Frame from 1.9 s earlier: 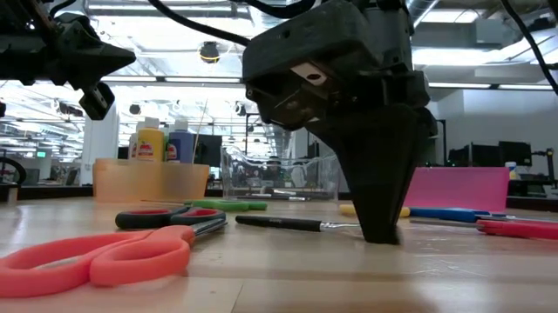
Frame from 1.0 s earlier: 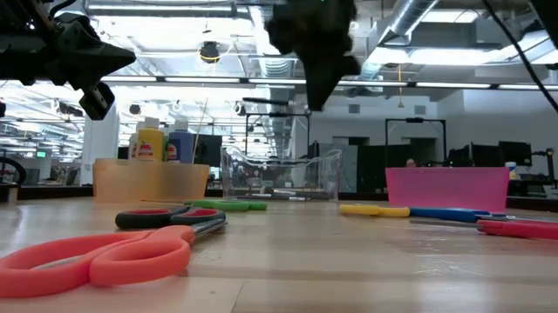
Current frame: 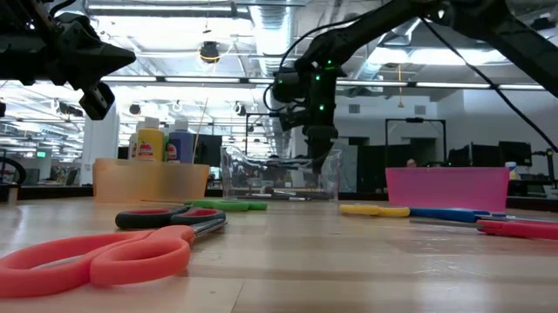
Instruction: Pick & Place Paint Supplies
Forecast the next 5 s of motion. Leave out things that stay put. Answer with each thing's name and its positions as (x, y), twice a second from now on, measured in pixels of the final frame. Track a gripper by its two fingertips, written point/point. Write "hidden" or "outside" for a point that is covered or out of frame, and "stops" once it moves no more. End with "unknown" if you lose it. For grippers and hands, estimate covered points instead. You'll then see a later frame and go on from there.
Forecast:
black paintbrush with silver ferrule: (292, 166) (292, 165) (290, 188) stops
thin dark paintbrush: (534, 220) (534, 220) (534, 220) (534, 220) (534, 220) (534, 220) (534, 220) (534, 220) (545, 213) (472, 126) (357, 85)
robot's right gripper: (314, 173)/(314, 173) (310, 172)/(310, 172) (308, 169)/(308, 167) (317, 113)/(319, 121) (402, 52)/(407, 67) (492, 160)/(506, 161) (503, 228)/(518, 227) (522, 236)/(530, 235) (526, 228)/(526, 228) (471, 138)/(471, 138) (347, 67)/(347, 67)

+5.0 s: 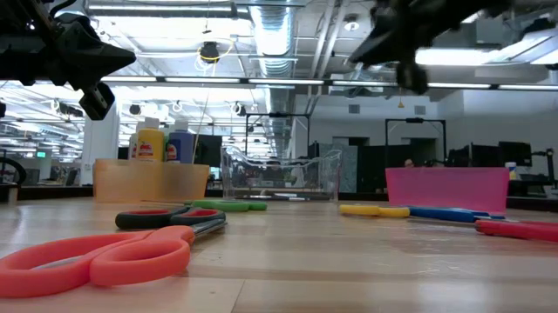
thin dark paintbrush: (357, 85) (297, 107) (290, 150) (303, 179) (298, 193) stops
blue scissors: (452, 214) (452, 214) (452, 214) (452, 214) (452, 214) (452, 214) (452, 214) (452, 214) (439, 214) (439, 214) (449, 212)
yellow scissors: (375, 210) (375, 210) (375, 210) (375, 210) (375, 210) (375, 210) (375, 210) (375, 210) (354, 210) stops
robot's right gripper: (347, 67)/(347, 67) (279, 89)/(279, 89) (271, 143)/(271, 143) (278, 169)/(278, 169) (280, 153)/(282, 153) (320, 107)/(326, 115) (452, 151)/(464, 155) (463, 209)/(479, 207) (436, 194)/(457, 198) (428, 226)/(447, 224) (445, 227)/(446, 227)

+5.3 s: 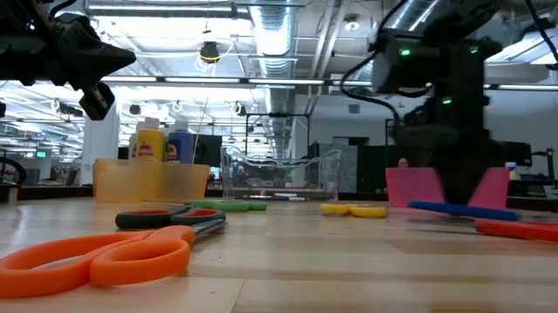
blue scissors: (463, 210) (441, 134) hidden hidden hidden (404, 98) (410, 127) (423, 170) (425, 192) (425, 200) (425, 202)
robot's right gripper: (452, 216)/(453, 216) (423, 152)/(424, 152) (365, 38)/(365, 40) outside outside (382, 66)/(382, 67) (425, 128)/(426, 128) (425, 170)/(426, 170) (425, 188)/(429, 188) (410, 179)/(427, 180) (358, 59)/(362, 81)

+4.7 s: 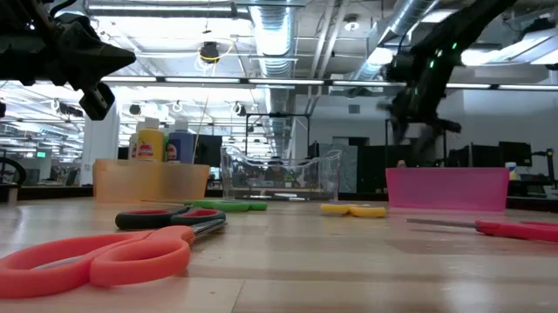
yellow scissors: (354, 210) (354, 210) (354, 210) (354, 210) (354, 210) (354, 210) (354, 210) (353, 210) (354, 210) (362, 194) (360, 171)
robot's right gripper: (390, 151)/(408, 156) outside/(357, 21) outside outside (424, 32)/(434, 73) (365, 195)/(400, 201) (364, 177)/(397, 183) (357, 213)/(390, 213) (364, 223)/(388, 223) (380, 220)/(382, 220) (359, 96)/(361, 97)

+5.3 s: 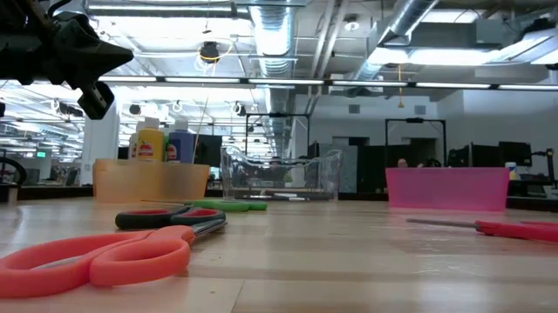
yellow scissors: hidden hidden hidden hidden (358, 40) (402, 89) (436, 132) (447, 161) (457, 182) (459, 193) (457, 202)
robot's right gripper: outside outside outside outside (368, 64)/(369, 65) (412, 98)/(414, 98) (449, 138)/(450, 138) (460, 169)/(462, 169) (474, 189)/(475, 189) (478, 195)/(480, 195) (479, 210)/(483, 209)

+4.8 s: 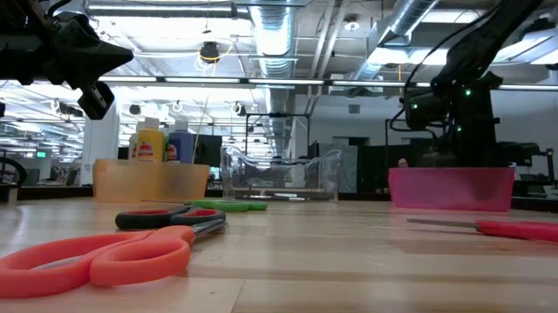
red scissors: (506, 229) (506, 229) (506, 229) (506, 229) (506, 229) (506, 229) (507, 223) (507, 218) (508, 212) (518, 230) (522, 230)
robot's right gripper: (480, 207)/(483, 206) (470, 207)/(478, 206) (438, 177)/(457, 175) (390, 87)/(408, 96) (396, 41)/(414, 64) (541, 149)/(545, 159) outside (532, 227)/(530, 222) (530, 237)/(528, 233) (545, 227)/(538, 224) outside

